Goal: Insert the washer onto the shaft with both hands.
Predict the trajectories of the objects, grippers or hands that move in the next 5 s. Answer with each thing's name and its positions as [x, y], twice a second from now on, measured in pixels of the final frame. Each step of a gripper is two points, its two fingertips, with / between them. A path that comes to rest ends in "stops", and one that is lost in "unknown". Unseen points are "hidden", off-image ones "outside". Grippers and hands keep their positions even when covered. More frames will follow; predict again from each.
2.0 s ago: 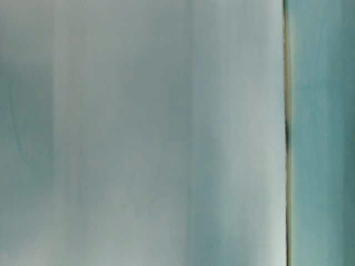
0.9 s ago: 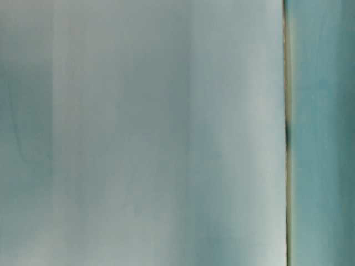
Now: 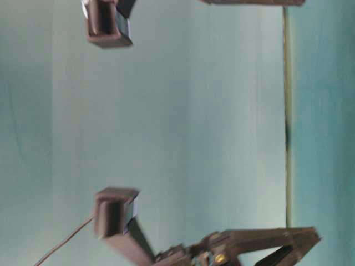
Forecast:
left gripper: [320, 237]/[315, 230] [332, 230]/[328, 223] [336, 231]/[332, 224] [353, 236]/[340, 223] [354, 233]/[352, 218] [354, 231]/[354, 216] stops
right gripper: [305, 0]/[300, 3] [328, 19]/[323, 27] [340, 17]/[330, 26] [354, 3]/[339, 22] [354, 4]/[351, 26] [354, 5]/[354, 27] [354, 2]/[354, 23] stops

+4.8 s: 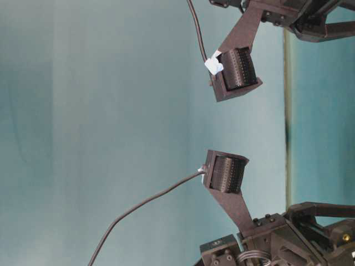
threaded steel shaft: hidden hidden hidden hidden hidden hidden hidden hidden [342, 50] [347, 56] [354, 63]
metal washer: hidden hidden hidden hidden hidden hidden [351, 195] [329, 182] [306, 170] [308, 152] [313, 137]
left gripper: [354, 231]/[354, 215] [354, 229]/[354, 216] [354, 227]/[354, 217] [354, 226]/[354, 218] [354, 224]/[354, 217] [354, 207]/[354, 201] [354, 195]/[345, 189] [331, 179]/[324, 174] [309, 162]/[303, 160] [310, 144]/[304, 142] [316, 129]/[310, 126]
right gripper: [354, 0]/[354, 23] [354, 5]/[354, 23] [354, 10]/[354, 22] [354, 12]/[354, 22] [354, 11]/[354, 19] [354, 16]/[354, 22] [354, 23]/[354, 29] [354, 26]/[353, 32] [354, 28]/[350, 35] [354, 34]/[353, 41] [354, 42]/[354, 48]

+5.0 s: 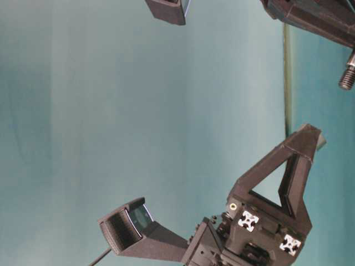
threaded steel shaft: [354, 63] [351, 68] [348, 72] [347, 73] [347, 73] [347, 73] [347, 74] [348, 74] stops
metal washer: [313, 137] [320, 122] [326, 110] [334, 101] [339, 95] [343, 85] [347, 76] [349, 73] [352, 69] [353, 66] [354, 66]
left gripper: [316, 129]/[310, 126] [322, 113]/[317, 111] [330, 101]/[324, 99] [338, 91]/[332, 90] [343, 84]/[337, 83] [347, 75]/[342, 73] [351, 66]/[346, 65] [352, 63]/[348, 61] [354, 59]/[351, 58] [354, 56]/[353, 56] [354, 57]/[350, 60]
right gripper: [354, 42]/[354, 48] [354, 47]/[354, 54] [354, 50]/[353, 57] stops

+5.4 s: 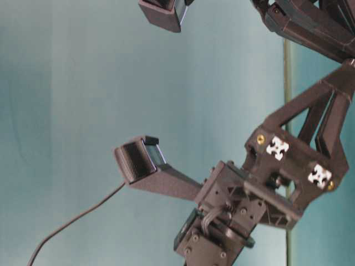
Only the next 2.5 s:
left gripper: [354, 64]/[343, 68] [354, 95]/[335, 103] [335, 152]/[311, 152] [327, 171]/[305, 168] [328, 173]/[306, 168] [330, 174]/[308, 170]

